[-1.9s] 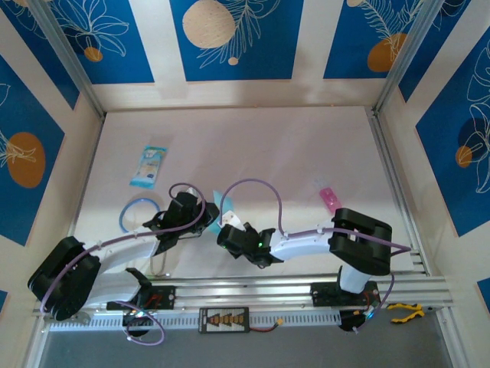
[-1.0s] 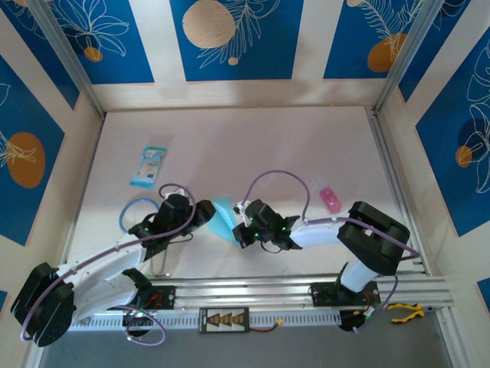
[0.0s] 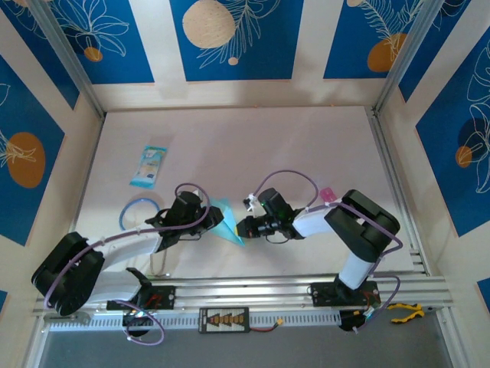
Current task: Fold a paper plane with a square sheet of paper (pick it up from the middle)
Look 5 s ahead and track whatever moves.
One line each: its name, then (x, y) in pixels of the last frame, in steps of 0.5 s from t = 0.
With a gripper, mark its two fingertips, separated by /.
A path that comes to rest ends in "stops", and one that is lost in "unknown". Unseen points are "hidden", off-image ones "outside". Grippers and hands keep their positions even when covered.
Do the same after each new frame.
robot's left gripper: (215, 219)/(221, 215) (219, 216)/(223, 214) (223, 218)/(223, 218) (223, 220)/(223, 220) (221, 221)/(221, 221) (220, 222)/(222, 220) (228, 215)/(229, 215) (231, 215)/(233, 214) (232, 213)/(234, 213) stops
robot's right gripper: (236, 231)/(236, 231) (238, 231)/(238, 231) (239, 231)/(239, 231) (239, 231)/(240, 231) (239, 231)/(239, 231) (239, 232)/(239, 232) (239, 232)/(239, 232) (239, 232)/(239, 232) (239, 232)/(239, 232) (239, 232)/(239, 232) (241, 237)/(245, 238)

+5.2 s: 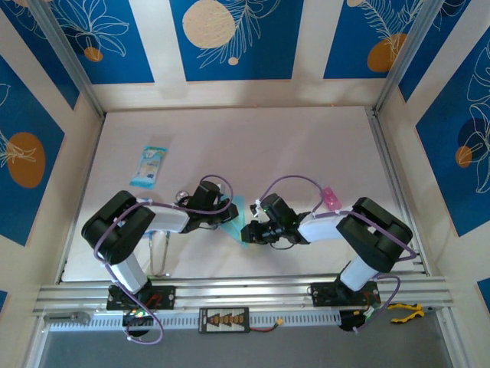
robot's right gripper: (241, 238)/(245, 238) (246, 239)/(248, 239) (248, 242)/(249, 242) (249, 243)/(251, 243) (250, 243)/(251, 243) (244, 236)/(244, 236) (243, 240)/(243, 240) (248, 248)/(248, 248) (245, 234)/(246, 234) (236, 229)/(237, 229) (242, 230)/(243, 230)

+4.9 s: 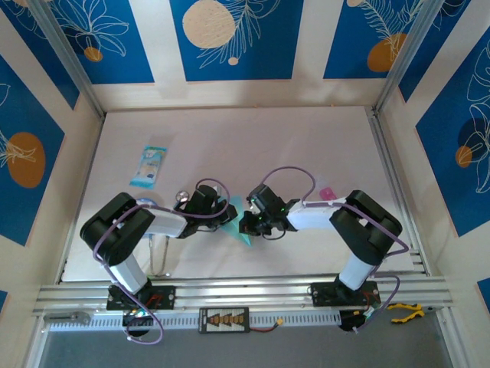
robot's left gripper: (235, 214)/(236, 213) (232, 213)/(235, 212) (238, 219)/(240, 218) (238, 219)/(239, 219) (238, 218)/(240, 217) (241, 219)/(243, 219) (239, 215)/(240, 215) (226, 203)/(228, 202) (218, 190)/(219, 189) (235, 206)/(236, 205) (235, 207)/(236, 207)

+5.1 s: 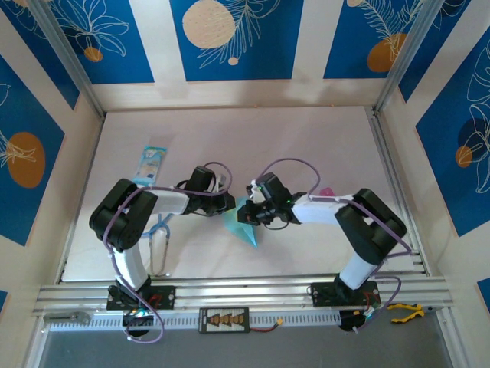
light blue folded paper: (240, 219) (240, 219) (240, 220) (239, 221) (238, 222) (237, 222) (236, 222) (236, 222) (236, 222) (241, 219) (254, 201)
robot's left gripper: (235, 207)/(236, 207) (235, 207)/(236, 207) (235, 207)/(236, 207) (231, 209)/(232, 209) (229, 210)/(230, 210) (228, 210)/(229, 210) (228, 210)/(229, 210) (228, 210)/(229, 209) (228, 210)/(229, 209) (224, 205)/(231, 201) (197, 203)/(210, 198)
robot's right gripper: (238, 219)/(239, 219) (245, 236)/(246, 236) (257, 254)/(257, 254) (264, 244)/(268, 245) (260, 244)/(267, 247) (257, 246)/(264, 250) (253, 245)/(259, 249) (248, 240)/(253, 243) (247, 238)/(250, 240) (251, 236)/(252, 236) (266, 220)/(266, 220)

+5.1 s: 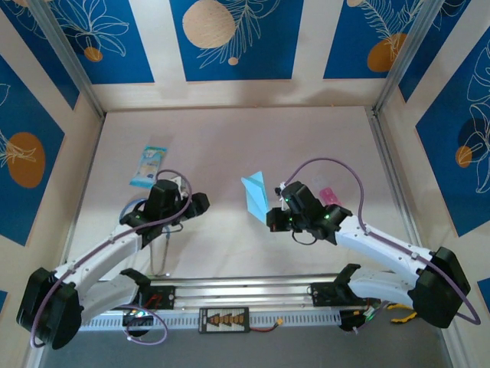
light blue folded paper: (256, 196) (261, 199) (263, 203) (255, 209) (248, 215) (248, 219) (247, 226) stops
robot's left gripper: (192, 205)/(206, 200) (182, 208)/(198, 202) (171, 210)/(188, 203) (171, 214)/(188, 207) (187, 214)/(198, 209) (203, 209)/(209, 205) (222, 208)/(227, 205) (236, 211)/(239, 209) (234, 215)/(238, 213) stops
robot's right gripper: (269, 219)/(269, 219) (290, 210)/(290, 210) (271, 227)/(271, 227) (249, 228)/(257, 225) (250, 228)/(250, 228) (248, 232)/(248, 232) (240, 237)/(240, 238) (268, 219)/(270, 221) (266, 224)/(269, 226) (261, 225)/(266, 228) (255, 219)/(260, 222)

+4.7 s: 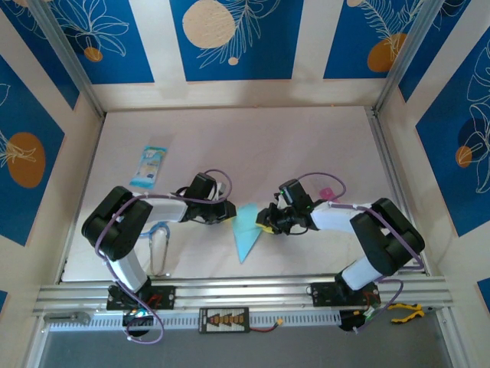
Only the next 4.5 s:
robot's left gripper: (234, 217)/(236, 216) (234, 217)/(236, 216) (234, 217)/(236, 216) (233, 216)/(237, 215) (229, 209)/(237, 209) (237, 235)/(247, 243) (235, 234)/(244, 243) (236, 235)/(243, 242) (237, 235)/(240, 239) (239, 238)/(239, 238)
robot's right gripper: (258, 222)/(262, 226) (253, 218)/(257, 220) (253, 216)/(257, 218) (253, 218)/(254, 218) (262, 217)/(263, 218) (262, 221)/(262, 221) (261, 220)/(261, 220) (261, 219)/(261, 219) (261, 219)/(261, 219) (265, 214)/(268, 219)

